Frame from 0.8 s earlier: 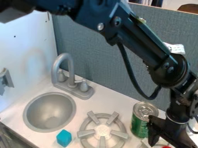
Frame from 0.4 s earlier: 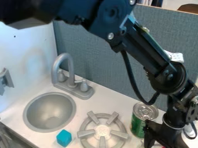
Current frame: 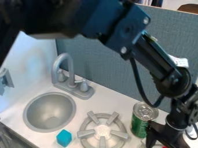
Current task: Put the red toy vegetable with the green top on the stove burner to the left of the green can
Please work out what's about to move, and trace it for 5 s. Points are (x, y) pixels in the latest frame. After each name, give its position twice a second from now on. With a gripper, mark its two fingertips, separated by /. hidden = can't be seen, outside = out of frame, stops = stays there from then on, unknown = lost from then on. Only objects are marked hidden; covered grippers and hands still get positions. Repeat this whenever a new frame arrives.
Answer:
red toy vegetable with green top: (165, 147) (165, 147) hidden hidden hidden (117, 139) (105, 124) (99, 118) (99, 127) (99, 128) (100, 128)
black robot gripper: (149, 147)/(175, 147) (155, 147)/(178, 147) (155, 147)/(173, 147) (155, 147)/(167, 147) (136, 144)/(147, 147) (112, 139)/(123, 145) (97, 124)/(106, 128) (92, 119)/(101, 122) (93, 128)/(101, 130) (89, 131)/(104, 134) (91, 127)/(111, 132)

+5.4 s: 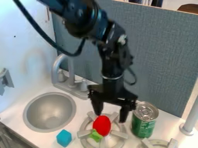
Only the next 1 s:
black robot gripper: (98, 115)/(122, 122) (110, 116)/(135, 127) (114, 119)/(137, 130)

